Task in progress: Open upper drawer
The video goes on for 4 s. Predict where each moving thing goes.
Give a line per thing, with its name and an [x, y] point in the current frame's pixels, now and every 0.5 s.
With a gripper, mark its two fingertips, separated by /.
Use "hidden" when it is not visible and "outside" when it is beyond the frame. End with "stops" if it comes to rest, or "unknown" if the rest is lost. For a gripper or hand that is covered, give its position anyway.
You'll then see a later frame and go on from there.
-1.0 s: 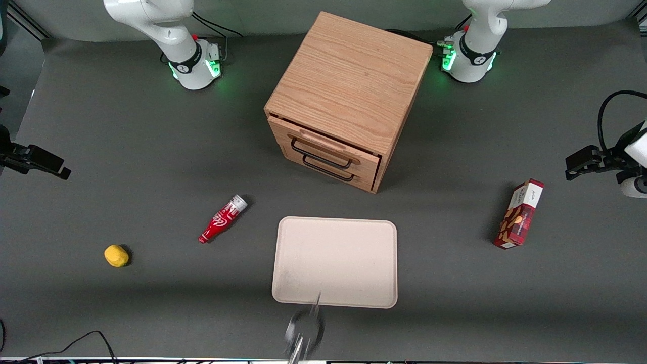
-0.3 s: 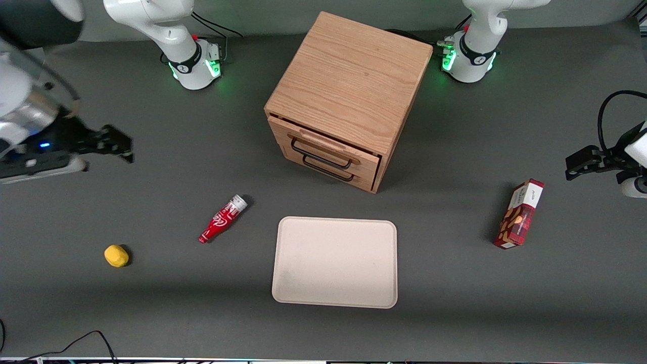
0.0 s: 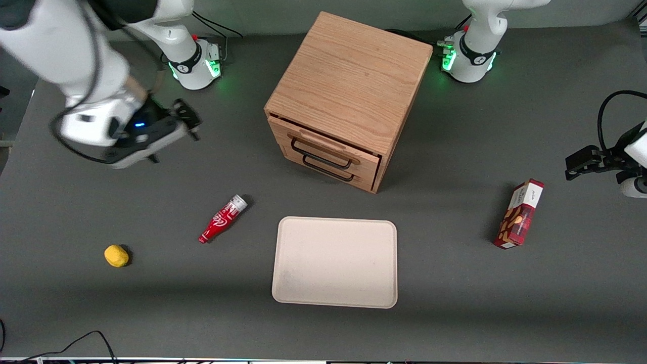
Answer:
wooden upper drawer with black handle: [339, 108] [339, 108] [339, 108] [339, 108] [336, 115] [326, 139] [317, 162] [312, 173] [309, 181]
left gripper: [197, 138]/[193, 116] [286, 140]/[272, 124] [334, 144]/[317, 134] [336, 151]/[320, 143] [331, 163]/[316, 155] [315, 187]/[303, 178] [300, 211]/[290, 201] [285, 215]/[275, 203] [271, 215]/[260, 202]

